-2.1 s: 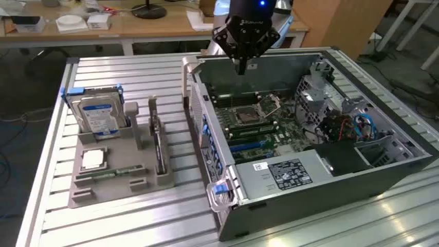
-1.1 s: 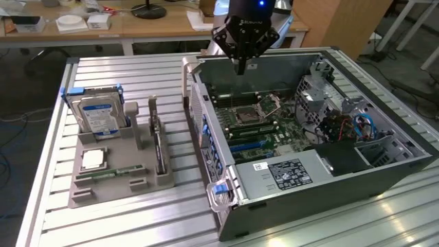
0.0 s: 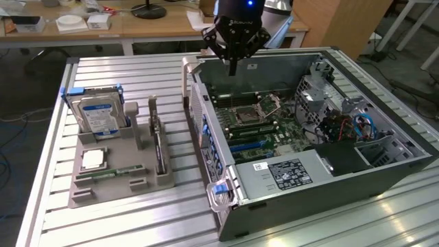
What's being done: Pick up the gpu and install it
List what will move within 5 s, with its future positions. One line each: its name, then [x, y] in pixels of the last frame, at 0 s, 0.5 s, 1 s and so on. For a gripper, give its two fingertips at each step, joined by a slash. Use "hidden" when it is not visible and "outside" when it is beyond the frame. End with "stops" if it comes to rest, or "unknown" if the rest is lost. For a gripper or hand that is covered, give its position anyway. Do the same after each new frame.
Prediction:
gripper: [229, 74]/[229, 74] [225, 75]/[225, 75] [221, 75]/[221, 75] [216, 76]/[216, 76] [211, 76]/[211, 76] [206, 77]/[206, 77] [201, 77]/[200, 77] [195, 78]/[195, 78] [189, 79]/[189, 79] [183, 79]/[183, 79] [176, 80]/[176, 80]

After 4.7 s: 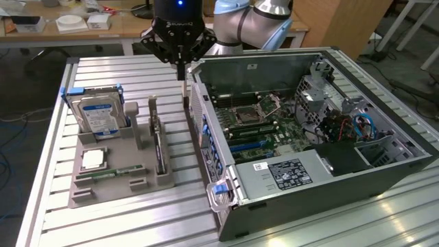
gripper: [180, 79]/[180, 79] [173, 80]/[173, 80] [167, 81]/[167, 81] [161, 81]/[160, 81] [154, 82]/[154, 82] [150, 83]/[150, 83] [150, 83]/[150, 83] [150, 83]/[150, 83] [150, 83]/[150, 83] [155, 82]/[145, 83] [160, 81]/[140, 83]

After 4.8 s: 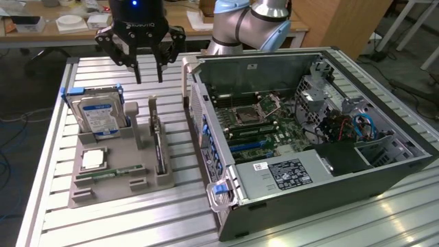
gripper: [158, 82]/[142, 83] [161, 81]/[137, 83] [160, 81]/[137, 84] [158, 82]/[135, 85] [158, 85]/[134, 87] [158, 87]/[134, 90] [158, 90]/[134, 93] [158, 92]/[134, 95] [159, 95]/[135, 98] [159, 97]/[135, 100] [159, 100]/[136, 103]

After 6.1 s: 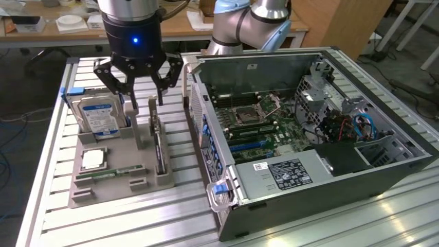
gripper: [160, 105]/[137, 108] [160, 107]/[137, 110] [160, 109]/[137, 112] [160, 111]/[138, 114] [161, 112]/[138, 115] [161, 113]/[138, 117] [161, 115]/[139, 118] [161, 116]/[139, 120] [161, 118]/[139, 121] [161, 119]/[140, 123] [162, 123]/[140, 127]

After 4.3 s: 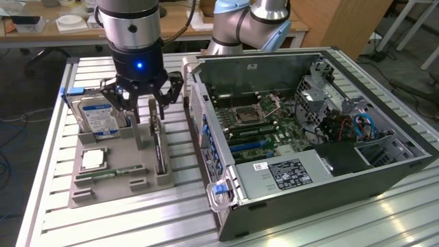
gripper: [161, 119]/[140, 122] [162, 121]/[140, 125] [162, 126]/[141, 130] [163, 130]/[142, 134] [165, 133]/[144, 137] [166, 136]/[145, 140] [166, 139]/[146, 143] [166, 142]/[146, 145] [167, 144]/[147, 148] stops

